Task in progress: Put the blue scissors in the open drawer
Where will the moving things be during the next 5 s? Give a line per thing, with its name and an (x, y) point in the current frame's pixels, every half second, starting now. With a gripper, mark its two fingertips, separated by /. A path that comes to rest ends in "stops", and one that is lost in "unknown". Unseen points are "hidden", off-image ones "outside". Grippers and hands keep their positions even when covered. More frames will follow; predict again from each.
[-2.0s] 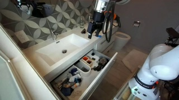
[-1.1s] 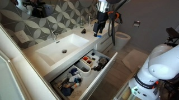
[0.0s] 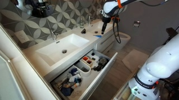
gripper: (104, 30)/(103, 34) (104, 29)/(102, 33) (106, 29)/(104, 33) (104, 30)/(102, 34) (102, 33)/(99, 35) (100, 34)/(97, 37) (99, 36)/(97, 38) (100, 36)/(97, 38) (99, 37)/(98, 38) (99, 37)/(98, 38) (98, 37)/(98, 38)

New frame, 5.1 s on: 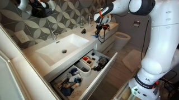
blue scissors: (95, 36) (96, 38) (97, 41) (99, 45) (102, 53) (104, 59) (102, 59) (100, 59) (98, 60) (97, 60) (96, 60)
gripper: (97, 37)/(97, 37) (96, 39)/(96, 39) (101, 43)/(101, 43) (102, 45)/(102, 45) (107, 56)/(108, 56) (107, 58)/(107, 59) (106, 58)/(106, 58) (103, 58)/(103, 58) (100, 60)/(100, 60) (99, 60)/(100, 60) (97, 59)/(101, 61)

